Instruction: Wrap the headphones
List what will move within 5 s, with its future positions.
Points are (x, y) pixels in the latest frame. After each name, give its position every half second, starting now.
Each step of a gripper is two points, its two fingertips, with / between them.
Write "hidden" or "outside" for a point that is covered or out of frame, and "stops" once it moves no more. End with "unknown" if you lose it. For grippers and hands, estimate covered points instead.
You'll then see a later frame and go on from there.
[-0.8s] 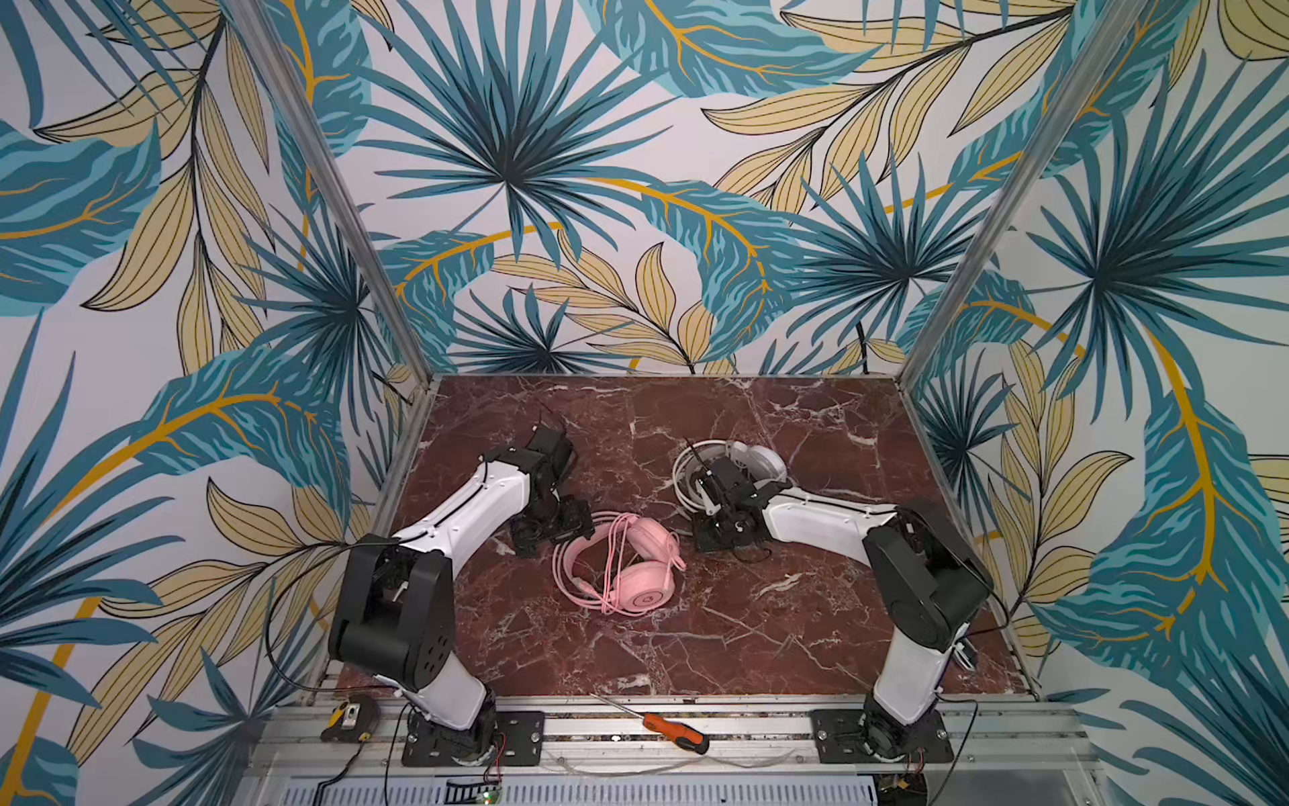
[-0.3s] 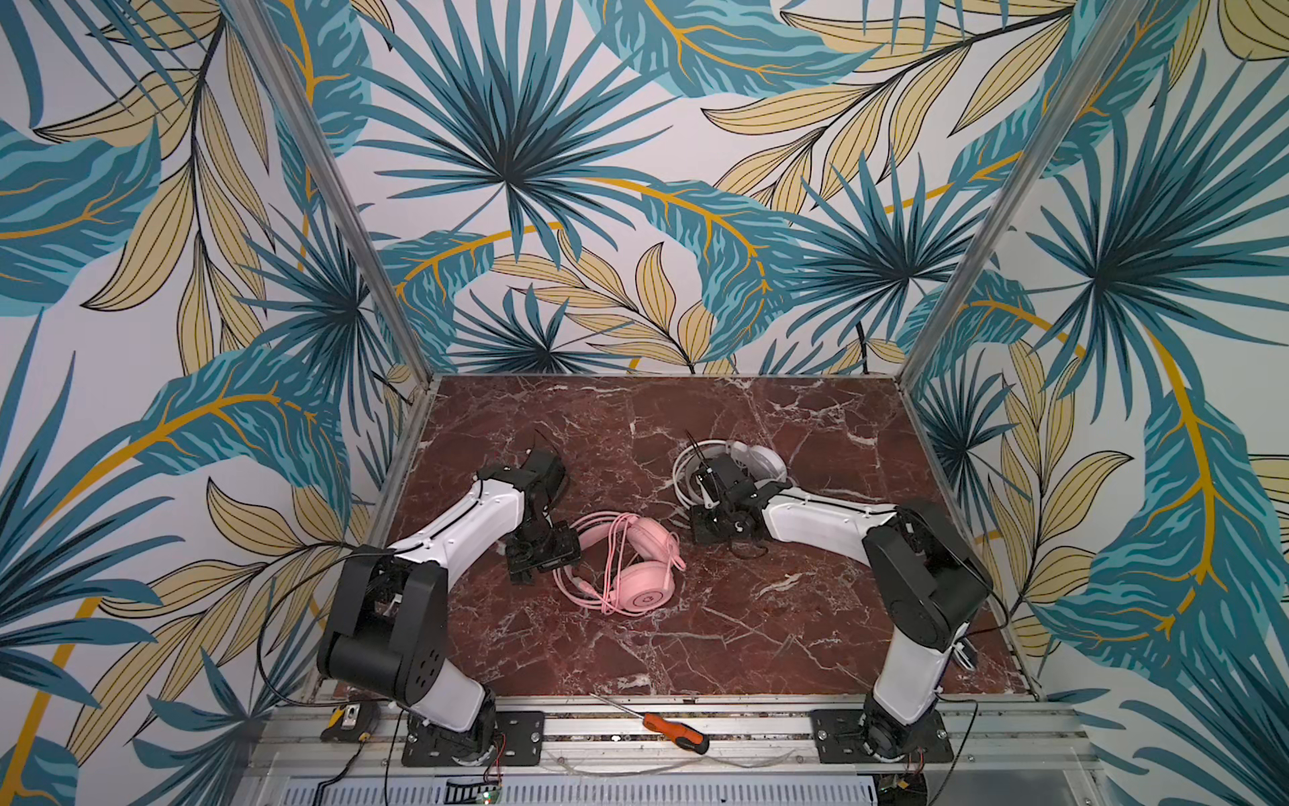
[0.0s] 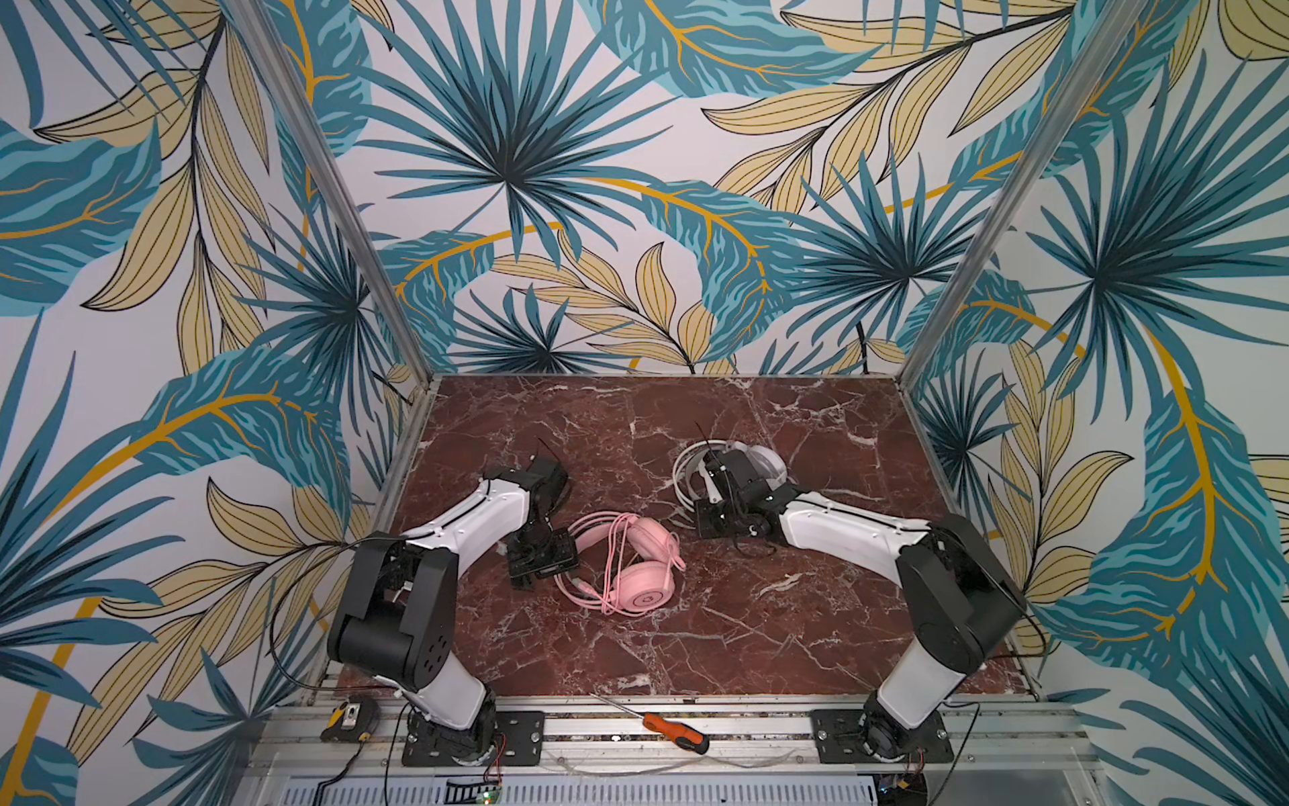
pink headphones: (618, 564) (607, 563) (596, 550) (586, 523) (581, 501) stops
left gripper: (568, 570)/(524, 584) (554, 569)/(534, 576) (543, 555)/(534, 559) (534, 528)/(526, 532) (530, 509)/(522, 513) (532, 500)/(524, 504) (533, 499)/(524, 504) (542, 502)/(512, 524) (546, 502)/(516, 526) (533, 504)/(510, 527) (519, 506)/(505, 527)
right gripper: (707, 532)/(715, 532) (730, 512)/(732, 503) (769, 516)/(769, 504) (793, 524)/(793, 512) (798, 524)/(798, 512) (802, 524)/(802, 512) (802, 524)/(802, 512) (802, 522)/(802, 510) (800, 522)/(800, 510) (811, 523)/(811, 511) (823, 523)/(823, 511)

